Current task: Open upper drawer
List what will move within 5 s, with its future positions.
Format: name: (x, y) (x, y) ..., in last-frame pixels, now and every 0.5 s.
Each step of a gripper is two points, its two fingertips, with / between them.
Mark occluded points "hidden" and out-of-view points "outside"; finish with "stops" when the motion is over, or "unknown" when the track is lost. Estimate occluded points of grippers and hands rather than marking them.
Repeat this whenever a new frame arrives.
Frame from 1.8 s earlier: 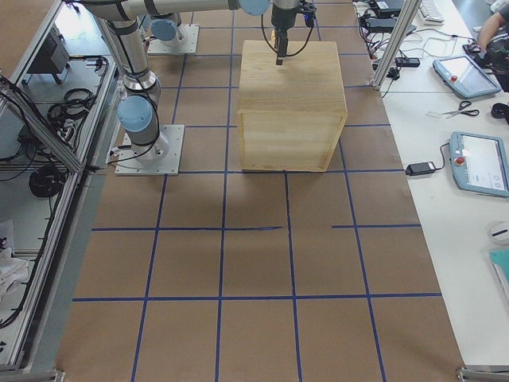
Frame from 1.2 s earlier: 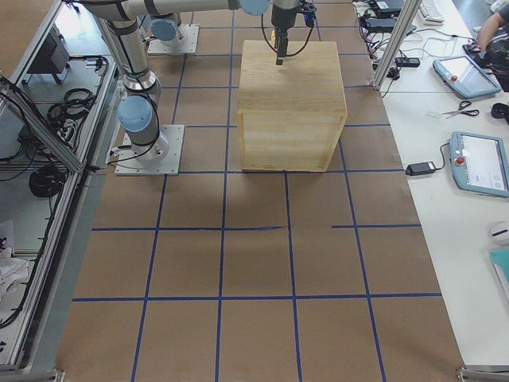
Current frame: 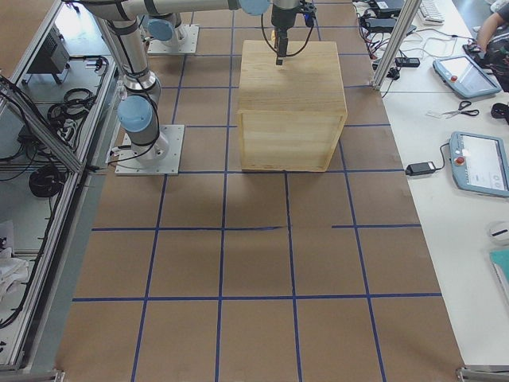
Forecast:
right gripper: outside outside (287, 38)/(287, 32) (287, 42)/(287, 36) (288, 48)/(288, 41) stops

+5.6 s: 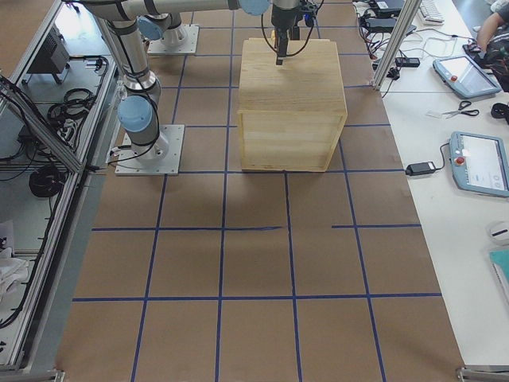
wooden upper drawer: (290, 76) (290, 71) (290, 64) (289, 58) (289, 54) (289, 49) stops
right gripper: (289, 49)/(289, 42) (289, 45)/(289, 39) (290, 38)/(290, 32) (290, 33)/(290, 27) (290, 28)/(290, 22) (289, 24)/(289, 18) outside outside outside outside outside

